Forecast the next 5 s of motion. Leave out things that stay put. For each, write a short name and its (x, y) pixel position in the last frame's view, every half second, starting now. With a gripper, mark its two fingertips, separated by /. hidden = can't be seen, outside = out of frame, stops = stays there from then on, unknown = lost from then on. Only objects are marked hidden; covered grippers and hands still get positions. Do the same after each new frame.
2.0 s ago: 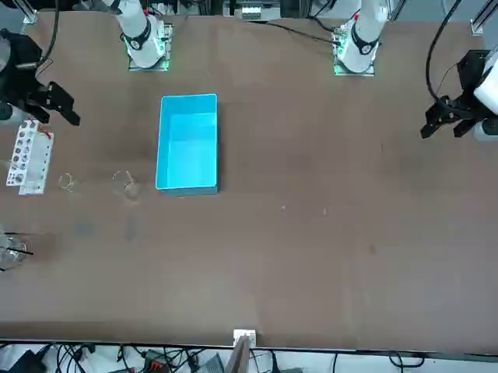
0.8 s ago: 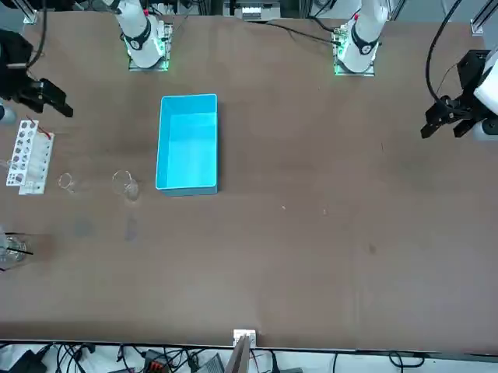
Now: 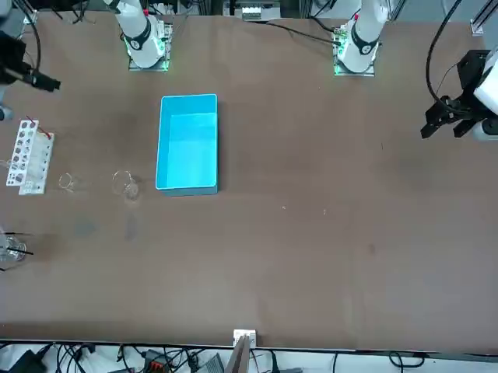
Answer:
left gripper: (59, 85)/(40, 85) (44, 138)/(33, 118) (39, 154)/(30, 128) (34, 160)/(28, 131) (25, 160)/(23, 131) (16, 160)/(17, 133) (15, 158)/(16, 134) (14, 156)/(15, 134) (13, 154)/(14, 135) (15, 153)/(15, 138) (16, 153)/(16, 140)

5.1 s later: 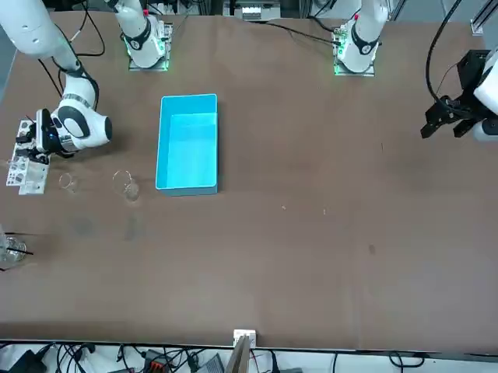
left gripper: (16, 153)/(16, 141) (18, 151)/(18, 144) (16, 149)/(16, 144) (8, 145)/(8, 141) (0, 139)/(0, 134) (2, 133)/(2, 129) (17, 140)/(18, 135) (50, 152)/(51, 148) (83, 165)/(84, 160) (89, 168)/(90, 164) (95, 171)/(96, 166)

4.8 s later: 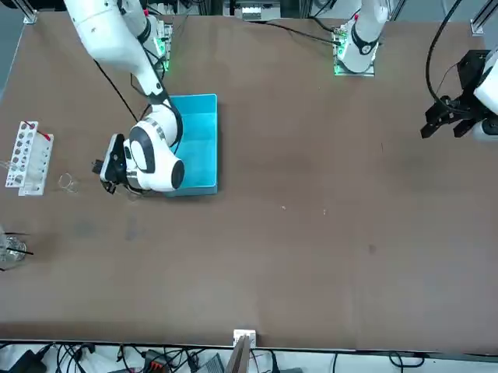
left gripper: (93, 169)/(93, 165) (98, 172)/(99, 167) (102, 175)/(104, 168) (106, 179)/(109, 170) (107, 185)/(114, 164) (105, 183)/(112, 154) (95, 176)/(103, 140) (60, 165)/(64, 132) (38, 153)/(40, 122) (27, 143)/(31, 115) (23, 138)/(27, 112)

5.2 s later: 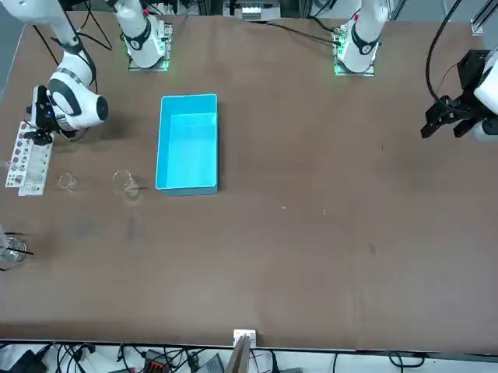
left gripper: (24, 136)/(27, 110) (21, 134)/(24, 108) (21, 133)/(23, 112) (21, 130)/(22, 115) (22, 128)/(23, 118) (22, 127)/(24, 120) (21, 127)/(23, 121) (20, 127)/(21, 122) (18, 127)/(18, 122) stops

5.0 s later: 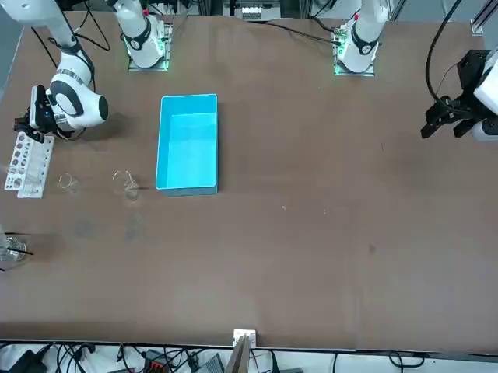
red lab spoon: (32, 130) (31, 129) (30, 128) (29, 127) (28, 125) (26, 124) (24, 122) (22, 120) (26, 127) hidden hidden
left gripper: (14, 127)/(15, 122) (13, 126)/(14, 121) (13, 125)/(14, 120) (12, 124)/(13, 119) (10, 122)/(11, 118) (8, 121)/(8, 116) (5, 118)/(6, 114) (3, 116)/(4, 111) (6, 123)/(7, 118) (2, 142)/(3, 138) (19, 162)/(19, 158)

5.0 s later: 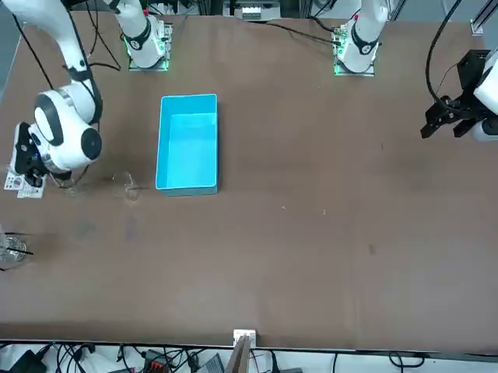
left gripper: (19, 162)/(19, 158) (33, 170)/(33, 166) (38, 173)/(39, 168) (40, 174)/(41, 169) (40, 180)/(42, 166) (40, 186)/(44, 162) (37, 183)/(38, 154) (45, 173)/(44, 145) (63, 164)/(53, 142) (85, 147)/(61, 136) (94, 134)/(65, 128)

